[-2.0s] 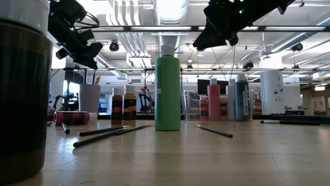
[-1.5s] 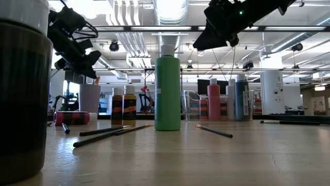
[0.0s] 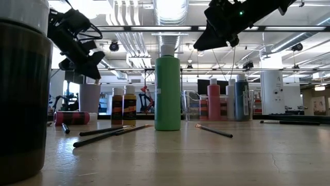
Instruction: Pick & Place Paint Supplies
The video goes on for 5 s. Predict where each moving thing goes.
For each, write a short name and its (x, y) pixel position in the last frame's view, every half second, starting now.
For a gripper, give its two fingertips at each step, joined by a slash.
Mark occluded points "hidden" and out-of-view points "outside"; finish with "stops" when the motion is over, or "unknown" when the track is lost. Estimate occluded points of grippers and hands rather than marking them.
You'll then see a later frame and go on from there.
black paintbrush with silver ferrule: (290, 122) (290, 122) (290, 122) (290, 122) (290, 122) (290, 122) (290, 122) (290, 122) (290, 122) (290, 122) (266, 104)
robot's left gripper: (95, 78)/(99, 78) (114, 53)/(115, 50) (123, 33)/(122, 29) (123, 22)/(120, 17) (123, 23)/(120, 18) stops
robot's right gripper: (194, 47)/(199, 49) (195, 49)/(200, 51) (235, 74)/(239, 73) (256, 82)/(262, 81) (257, 92)/(266, 90) (259, 107)/(267, 105) (256, 113)/(265, 113) (256, 117)/(263, 117) (259, 122)/(266, 122) (260, 123)/(264, 122) (261, 123)/(261, 123)

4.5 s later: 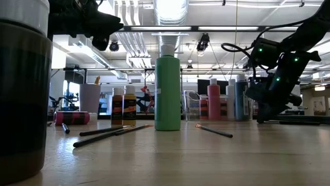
black paintbrush with silver ferrule: (290, 122) (266, 104) (243, 85) (215, 52) (187, 24) (178, 19) (179, 17) stops
robot's left gripper: (123, 25)/(120, 20) (123, 25)/(120, 20) (123, 26)/(120, 20) (127, 33)/(125, 28) (135, 11)/(132, 6) (141, 0)/outside (155, 3)/outside outside outside outside outside
robot's right gripper: (260, 123)/(264, 122) (261, 123)/(261, 123) (233, 102)/(233, 102) (193, 39)/(193, 39) outside outside outside stops

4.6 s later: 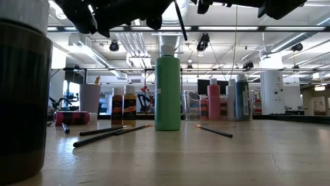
black paintbrush with silver ferrule: (179, 17) (178, 16) (174, 15) (157, 17) (132, 21) (111, 29) (99, 49) (96, 60) (93, 75) (92, 83) (92, 91)
robot's left gripper: outside outside outside outside (131, 5)/(131, 5) (114, 18)/(114, 18) (102, 37)/(102, 37) (98, 50)/(99, 50) (95, 63)/(96, 63) (95, 74)/(96, 74) (96, 81)/(96, 81)
robot's right gripper: outside outside outside outside (172, 4)/(177, 10) (172, 5)/(177, 11) (172, 5)/(178, 12) (172, 9)/(178, 15) (172, 9)/(178, 15) (172, 12)/(178, 18) (172, 13)/(178, 19)

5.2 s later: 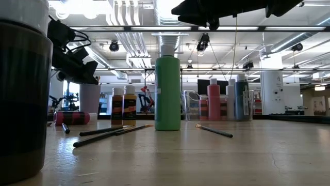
robot's left gripper: (95, 83)/(96, 83) (94, 84)/(97, 84) (102, 66)/(105, 63) (109, 44)/(109, 39) (114, 33)/(112, 27) (113, 38)/(111, 32) stops
robot's right gripper: (172, 13)/(178, 19) (172, 13)/(178, 19) (172, 14)/(178, 20) (181, 26)/(186, 33) (198, 13)/(198, 24) (183, 4)/(185, 20) (172, 27)/(175, 41) (168, 40)/(174, 49) (167, 43)/(172, 52) (163, 52)/(169, 61) (164, 52)/(169, 59)

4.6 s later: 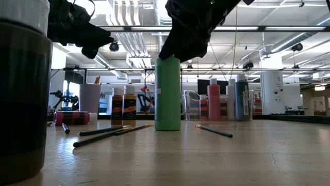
green paint bottle: (168, 89) (168, 90) (169, 90) (170, 90) (170, 90) (170, 90) (177, 81) (187, 67) (197, 52) (209, 63) (222, 79)
robot's right gripper: (162, 56)/(169, 65) (164, 52)/(168, 59) (167, 56)/(170, 60) (166, 55)/(170, 60) (164, 54)/(167, 58) (166, 56)/(169, 60) (166, 56)/(169, 59) (172, 43)/(174, 46) (189, 26)/(191, 27) (208, 38)/(211, 39) (217, 61)/(221, 62)

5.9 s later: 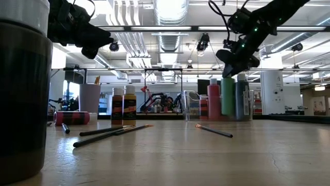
robot's left gripper: (113, 40)/(110, 34) (113, 40)/(110, 34) (113, 40)/(110, 34) (113, 40)/(110, 34) (113, 40)/(110, 34) (113, 40)/(110, 34) (113, 40)/(110, 34) (112, 40)/(110, 35) (111, 46)/(108, 41) stops
robot's right gripper: (223, 76)/(227, 77) (221, 81)/(225, 81) (221, 82)/(225, 82) (220, 82)/(226, 82) (217, 70)/(225, 70) (212, 22)/(217, 25) outside/(242, 6) outside outside outside outside

